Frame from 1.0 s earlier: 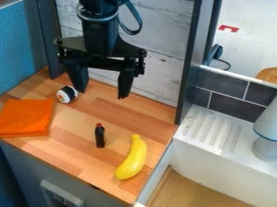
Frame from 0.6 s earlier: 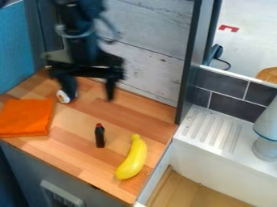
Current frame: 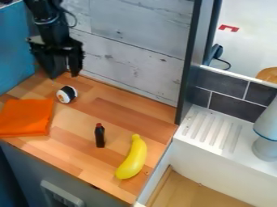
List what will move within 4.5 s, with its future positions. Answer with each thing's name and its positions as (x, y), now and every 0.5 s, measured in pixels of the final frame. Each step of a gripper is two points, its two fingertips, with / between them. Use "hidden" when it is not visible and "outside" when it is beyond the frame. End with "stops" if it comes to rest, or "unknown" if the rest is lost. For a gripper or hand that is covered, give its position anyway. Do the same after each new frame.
toy sushi roll: (67, 94) (67, 94) (67, 94) (67, 94) (67, 93) (75, 93) (114, 98) (145, 103) (148, 113) (151, 123)
black robot gripper: (51, 78)/(74, 77) (49, 78)/(70, 81) (47, 85)/(68, 93) (50, 90)/(69, 97) (55, 93)/(70, 98) (66, 96)/(79, 100) (104, 100)/(120, 105) (135, 105)/(152, 111) (138, 115)/(155, 120) (140, 125)/(157, 129)

